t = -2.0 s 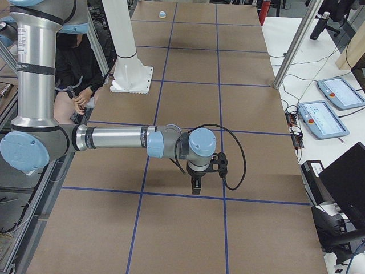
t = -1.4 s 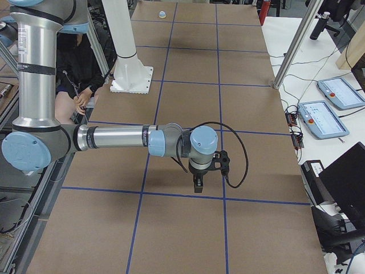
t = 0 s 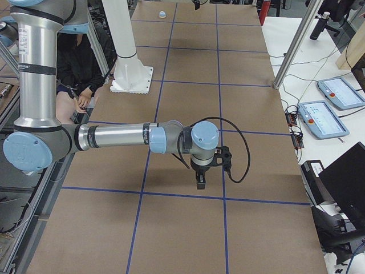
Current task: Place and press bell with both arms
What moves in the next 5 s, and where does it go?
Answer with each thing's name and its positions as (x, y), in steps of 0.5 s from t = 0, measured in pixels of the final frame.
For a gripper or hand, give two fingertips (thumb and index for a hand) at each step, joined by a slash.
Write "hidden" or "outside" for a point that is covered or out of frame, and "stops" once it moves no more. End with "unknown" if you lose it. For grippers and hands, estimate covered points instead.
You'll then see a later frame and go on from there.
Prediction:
robot's left gripper: outside/(195, 10) (178, 7)/(184, 16) (168, 3)/(177, 9) (162, 6)/(172, 9) (162, 9)/(171, 11) (160, 11)/(169, 13) (159, 12)/(168, 14) (158, 14)/(167, 15) stops
robot's right gripper: (198, 165)/(200, 185) (200, 164)/(201, 184) (200, 162)/(202, 182) stops

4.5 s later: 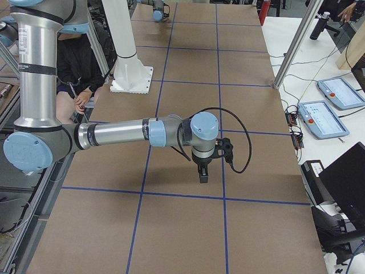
small blue and white bell: hidden hidden hidden hidden hidden hidden hidden hidden hidden (228, 30) (227, 46)
robot's left gripper: (156, 14)/(165, 15) (156, 14)/(165, 15) (156, 12)/(163, 13) (154, 5)/(160, 7) (149, 1)/(155, 4) (154, 3)/(161, 7) (177, 6)/(182, 11) (199, 9)/(203, 15) (220, 20)/(221, 26) (229, 34)/(229, 38) (229, 50)/(227, 54)

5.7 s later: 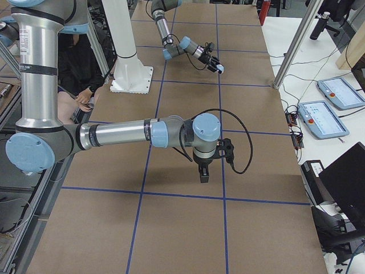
small blue and white bell: (220, 68) (220, 74) (220, 77) (220, 80) (218, 82) (218, 82) stops
robot's left gripper: (222, 69)/(220, 74) (222, 75)/(221, 80) (222, 78)/(220, 83) (222, 80)/(220, 86) (221, 81)/(219, 87) (221, 79)/(218, 87) (230, 73)/(226, 81) (243, 59)/(239, 67) (244, 40)/(240, 47) (242, 19)/(238, 24) (229, 3)/(224, 9)
robot's right gripper: (201, 159)/(203, 179) (201, 159)/(203, 178) (201, 158)/(204, 178) (201, 158)/(204, 178) (201, 159)/(204, 178) (202, 158)/(204, 178) (204, 155)/(207, 174) (207, 154)/(211, 173) (222, 126)/(226, 142) (225, 101)/(227, 115) (220, 90)/(222, 102)

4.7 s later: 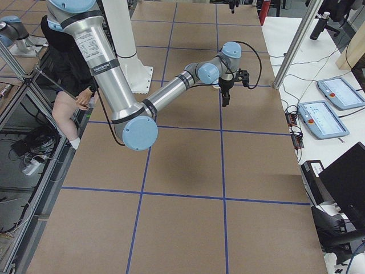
robot's left gripper: (236, 11)/(232, 16) outside/(216, 5) outside/(207, 3) stops
robot's right gripper: (223, 94)/(224, 107) (220, 85)/(222, 97) (223, 78)/(223, 87) (221, 76)/(221, 78) (219, 75)/(219, 75) (218, 78)/(218, 78) (218, 79)/(218, 79) (219, 80)/(219, 80) (218, 81)/(218, 81) (218, 82)/(218, 82) (219, 77)/(219, 77)

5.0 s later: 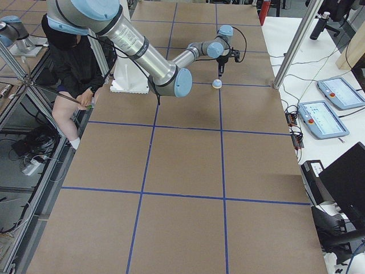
human hand: (79, 100)/(82, 107) (77, 100)/(79, 106) outside outside (74, 91)/(76, 97) stops
robot's left gripper: outside/(206, 4) outside/(206, 4) outside/(203, 1) outside outside outside stops
robot's right gripper: (219, 77)/(219, 77) (221, 68)/(221, 71) (218, 82)/(221, 92) (215, 117)/(221, 131) (203, 150)/(206, 168) (192, 165)/(193, 184) (189, 167)/(189, 187) (189, 167)/(188, 187) stops

